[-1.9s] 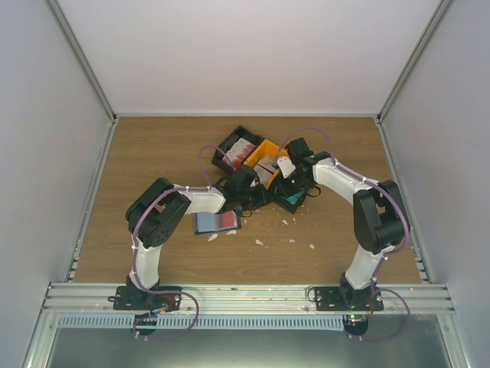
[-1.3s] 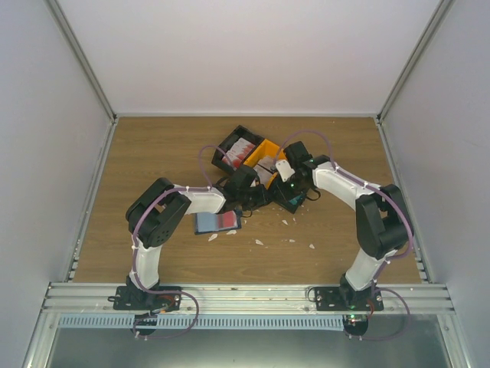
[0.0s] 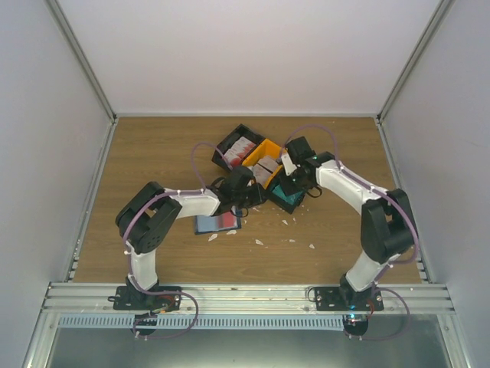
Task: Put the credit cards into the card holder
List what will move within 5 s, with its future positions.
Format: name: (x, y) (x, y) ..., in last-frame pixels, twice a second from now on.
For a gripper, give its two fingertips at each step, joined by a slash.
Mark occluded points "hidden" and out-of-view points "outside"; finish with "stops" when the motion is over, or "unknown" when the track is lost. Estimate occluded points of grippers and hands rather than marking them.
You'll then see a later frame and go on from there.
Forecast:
teal credit card: (289, 192) (279, 173) (239, 205) (232, 216) (235, 213) (230, 215) (224, 217) stops
robot's left gripper: (263, 197)/(269, 195) (248, 185)/(261, 182) (208, 195)/(219, 191) (189, 217)/(201, 212) (187, 224)/(199, 219) (188, 224)/(200, 219) (198, 223)/(204, 221) stops
robot's right gripper: (286, 188)/(286, 188) (278, 171)/(279, 171) (241, 201)/(241, 201) (233, 214)/(234, 214) (235, 209)/(235, 210) (230, 212)/(230, 212) (224, 213)/(225, 213) (227, 210)/(227, 210) (226, 211)/(226, 211) (224, 214)/(225, 214) (221, 214)/(224, 215)

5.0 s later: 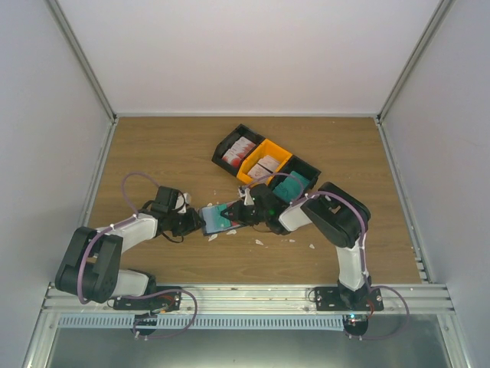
robot's left gripper: (201, 226)/(205, 224) (202, 228)/(207, 225) (202, 228)/(209, 224) (204, 225)/(211, 222) (206, 224)/(211, 221) (200, 219)/(209, 215) (186, 199)/(201, 195) (189, 197)/(204, 193) (198, 194)/(212, 190) (201, 196)/(214, 192) (202, 198)/(215, 193)
robot's right gripper: (221, 214)/(224, 215) (218, 215)/(225, 216) (220, 211)/(233, 209) (219, 212)/(232, 209) (215, 216)/(227, 214) (223, 206)/(235, 204) (262, 174)/(276, 169) (281, 177)/(291, 173) (281, 191)/(291, 186) (281, 192)/(291, 187) (279, 193)/(287, 189)

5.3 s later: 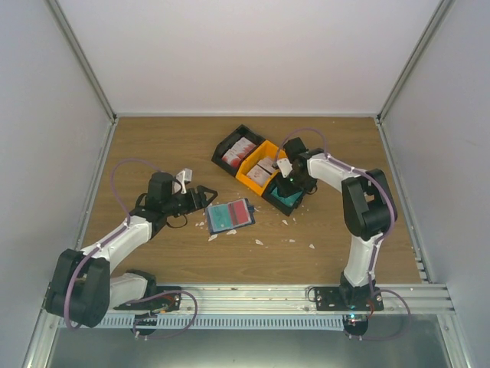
teal credit card: (287, 195) (285, 197) (285, 197) (284, 198) (282, 192) (269, 185) (235, 186) (228, 188) (220, 189) (211, 191) (216, 203)
robot's left gripper: (204, 199)/(217, 194) (206, 200)/(218, 195) (206, 200)/(218, 195) (206, 200)/(218, 195) (206, 200)/(218, 195) (206, 192)/(218, 189) (219, 187)/(225, 192) (225, 193)/(227, 195) (223, 191)/(224, 192) (212, 196)/(213, 196) (218, 209)/(218, 208)
robot's right gripper: (279, 195)/(287, 191) (278, 195)/(284, 192) (272, 198)/(279, 194) (271, 202)/(275, 200) (278, 193)/(278, 193) (272, 174)/(273, 173) (238, 182)/(238, 182) (229, 186)/(229, 186) (230, 184)/(232, 181) (247, 190)/(256, 189) (247, 209)/(258, 209)

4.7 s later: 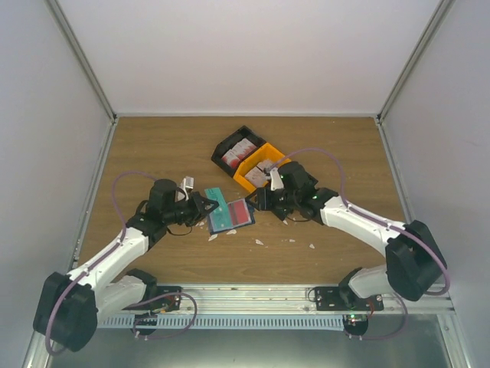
teal credit card: (216, 202) (216, 204) (216, 211) (219, 213) (222, 215) (224, 213) (225, 211) (226, 213) (228, 214) (232, 214) (237, 213)
robot's left gripper: (217, 204)/(217, 204) (217, 212)/(217, 212) (216, 214)/(216, 214) (219, 217)/(220, 217) (223, 219)/(223, 219) (225, 218)/(225, 218) (225, 213)/(226, 213) (226, 218)/(226, 218) (229, 219)/(229, 218) (232, 218)/(233, 218) (236, 218)/(239, 216)
robot's right gripper: (246, 200)/(255, 200) (243, 214)/(256, 212) (247, 213)/(259, 210) (246, 215)/(257, 212) (247, 216)/(256, 213) (247, 216)/(254, 214) stops

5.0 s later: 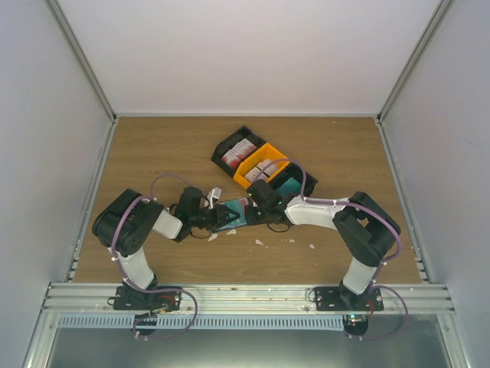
dark blue card holder: (230, 215) (230, 215) (229, 215) (228, 215) (226, 215) (223, 216) (218, 217) (215, 218) stops
teal credit card: (220, 218) (220, 217) (219, 216) (218, 216) (216, 216) hidden hidden hidden hidden (203, 218) (203, 218)
teal credit card: (237, 213) (234, 213) (230, 212) (229, 213) (227, 213) hidden hidden hidden hidden (211, 215) (212, 214)
robot's left gripper: (236, 218)/(239, 216) (227, 219)/(235, 216) (232, 219)/(237, 217) (230, 218)/(240, 215) (227, 218)/(241, 216) (220, 220)/(236, 218) (217, 220)/(233, 218) (213, 221)/(231, 219) (209, 221)/(227, 219) (202, 220)/(219, 219) (205, 220)/(218, 220)

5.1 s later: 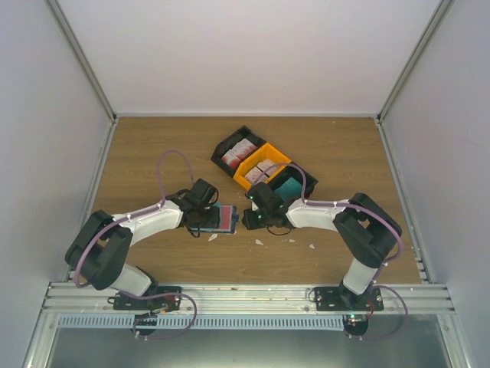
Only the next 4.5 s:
teal credit card: (212, 214) (212, 215) (212, 215) (212, 216) (212, 216) (215, 218) (219, 220) (223, 222) stops
robot's left gripper: (206, 220)/(219, 220) (199, 212)/(214, 211) (200, 214)/(212, 212) (202, 214)/(213, 211) (205, 213)/(215, 210) (207, 214)/(216, 211) (213, 216)/(221, 214) (217, 220)/(225, 218) (214, 222)/(223, 219) (215, 226)/(221, 224)
robot's right gripper: (243, 222)/(248, 221) (242, 217)/(248, 217) (219, 192)/(225, 190) (217, 198)/(222, 196) (217, 204)/(221, 201) (221, 199)/(226, 196) (237, 208)/(244, 206) (237, 213)/(244, 212) (236, 221)/(242, 220) (234, 230)/(237, 229)

